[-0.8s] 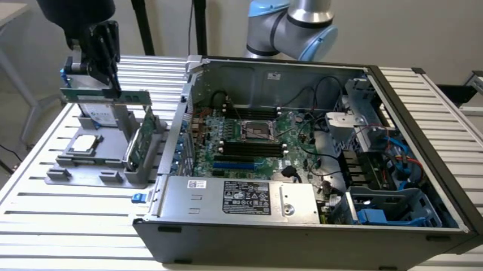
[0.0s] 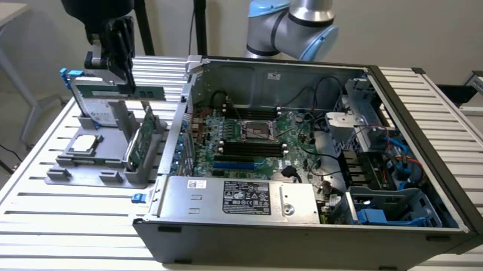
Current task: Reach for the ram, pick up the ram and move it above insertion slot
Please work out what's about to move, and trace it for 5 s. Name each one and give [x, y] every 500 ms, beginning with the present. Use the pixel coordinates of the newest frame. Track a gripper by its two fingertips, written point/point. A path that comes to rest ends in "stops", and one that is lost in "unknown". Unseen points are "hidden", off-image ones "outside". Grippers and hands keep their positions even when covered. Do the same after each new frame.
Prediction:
green RAM stick: [121, 93] [131, 91] [141, 89] [151, 87] [163, 85] [175, 83] [188, 83] [200, 82] [214, 81] [227, 80] [240, 79]
gripper: [135, 91]/[135, 92] [146, 89]/[146, 90] [156, 87]/[156, 88] [168, 85]/[167, 87] [179, 84]/[179, 85] [191, 83]/[191, 84] [202, 82]/[202, 83] [215, 81]/[215, 82] [228, 81]/[229, 82] [242, 80]/[242, 81] [254, 78]/[254, 80]

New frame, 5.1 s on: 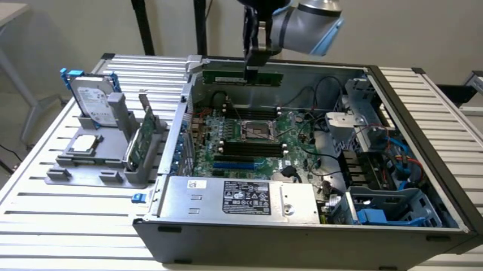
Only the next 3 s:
green RAM stick: [243, 78] [251, 77] [256, 77] [260, 77] stops
gripper: [256, 78]/[256, 79] [265, 76]/[265, 77] [269, 76]/[270, 77] stops

